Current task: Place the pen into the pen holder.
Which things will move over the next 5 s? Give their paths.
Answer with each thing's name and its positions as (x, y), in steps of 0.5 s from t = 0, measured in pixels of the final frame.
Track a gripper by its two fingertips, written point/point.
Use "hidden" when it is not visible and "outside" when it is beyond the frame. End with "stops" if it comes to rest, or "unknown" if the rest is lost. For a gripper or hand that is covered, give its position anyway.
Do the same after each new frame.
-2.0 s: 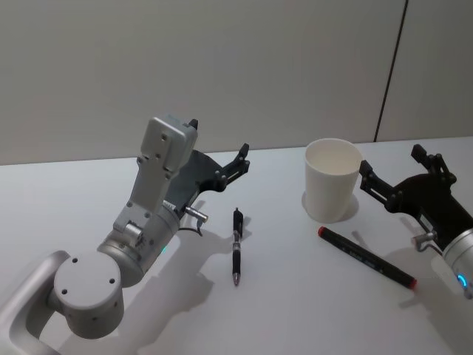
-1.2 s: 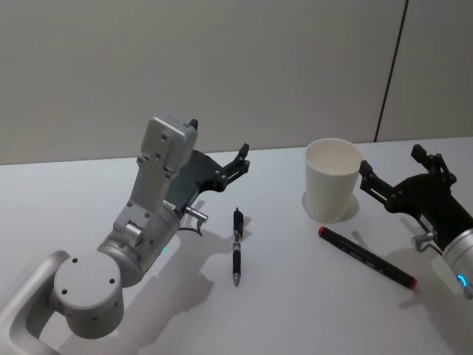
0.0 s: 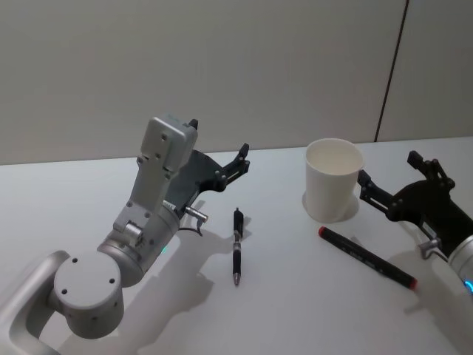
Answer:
robot's right gripper: (362, 174)/(410, 155) (373, 193)/(420, 171) (377, 216)/(422, 191) (375, 232)/(417, 205) (362, 246)/(399, 215) (351, 257)/(385, 226) (342, 263)/(375, 232) (337, 264)/(372, 237) (339, 267)/(375, 241) (341, 268)/(374, 245) (342, 266)/(373, 245)

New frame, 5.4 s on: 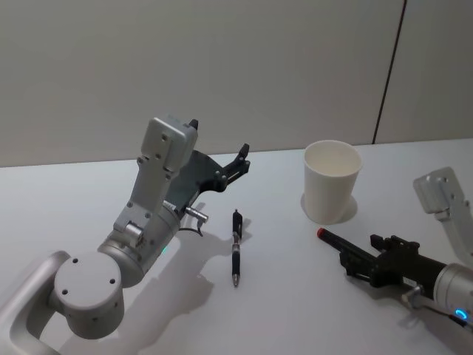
black marker with red ends: (367, 257) (367, 257) (367, 257) (367, 257) (367, 259) (362, 258) (355, 256) (349, 255) (352, 220) (358, 178) (364, 135)
robot's right gripper: (342, 261)/(371, 244) (343, 258)/(368, 243) (345, 256)/(366, 244) (346, 256)/(364, 245) (349, 255)/(362, 246) (351, 254)/(361, 248) (349, 253)/(357, 248) (336, 248)/(343, 243) (322, 225)/(328, 220) (329, 176)/(336, 171) (354, 125)/(363, 120)

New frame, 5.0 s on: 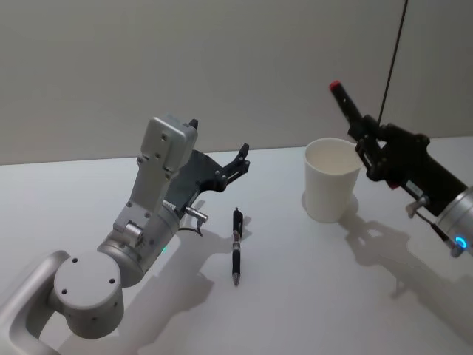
black marker with red ends: (364, 135) (366, 106) (357, 94) (345, 96) (335, 100) (326, 107) (320, 127) (316, 157) (330, 162) (338, 165) (338, 165)
robot's right gripper: (354, 125)/(363, 120) (360, 93)/(368, 90) (350, 83)/(359, 78) (336, 87)/(345, 81) (326, 89)/(335, 83) (315, 95)/(324, 89) (306, 103)/(315, 98) (300, 109)/(315, 99) (289, 116)/(323, 94) (297, 115)/(340, 91) (328, 113)/(374, 94)

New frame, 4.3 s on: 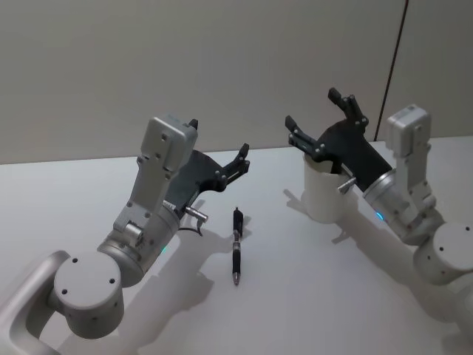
robot's left gripper: (196, 124)/(243, 149) (196, 124)/(243, 149) (196, 124)/(243, 149) (196, 124)/(243, 149) (196, 124)/(243, 149) (196, 124)/(243, 149) (198, 127)/(245, 151) (200, 145)/(248, 171) (198, 172)/(246, 196) (206, 196)/(254, 220) (218, 214)/(265, 236)
robot's right gripper: (289, 118)/(330, 91) (316, 112)/(360, 92) (343, 117)/(390, 101) (349, 128)/(396, 112) (360, 154)/(408, 139) (364, 164)/(414, 148) stops

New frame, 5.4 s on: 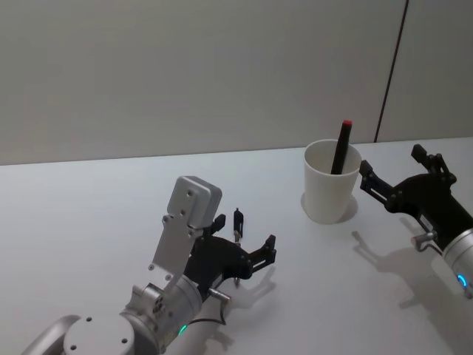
robot's left gripper: (224, 221)/(271, 242) (222, 227)/(268, 247) (214, 233)/(261, 249) (211, 233)/(258, 248) (215, 234)/(262, 250) (217, 237)/(265, 254) (217, 242)/(265, 257) (215, 247)/(263, 262) (219, 249)/(260, 261) (229, 253)/(248, 259) (234, 256)/(241, 258)

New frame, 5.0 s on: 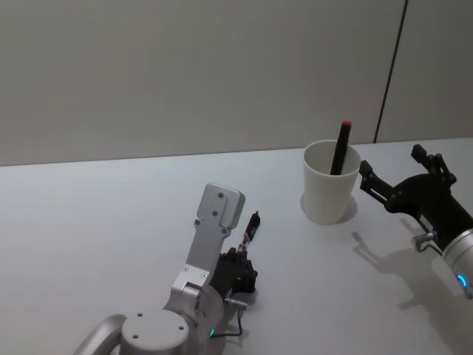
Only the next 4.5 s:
black and silver ballpoint pen: (243, 246) (242, 243) (211, 202) (195, 168) (219, 150) (265, 152) (288, 156) (312, 160) stops
robot's left gripper: (234, 256)/(241, 258) (233, 252)/(239, 254) (202, 216)/(209, 218) (180, 183)/(188, 185) (205, 165)/(212, 168) (255, 173)/(262, 177) (281, 178)/(288, 182) (290, 177)/(296, 182) stops
robot's right gripper: (364, 164)/(414, 148) (364, 164)/(414, 148) (364, 164)/(414, 148) (364, 164)/(414, 148) (364, 164)/(414, 148) (364, 164)/(414, 148) (364, 164)/(414, 148) (364, 164)/(414, 148) (368, 163)/(417, 148) (374, 169)/(418, 158)

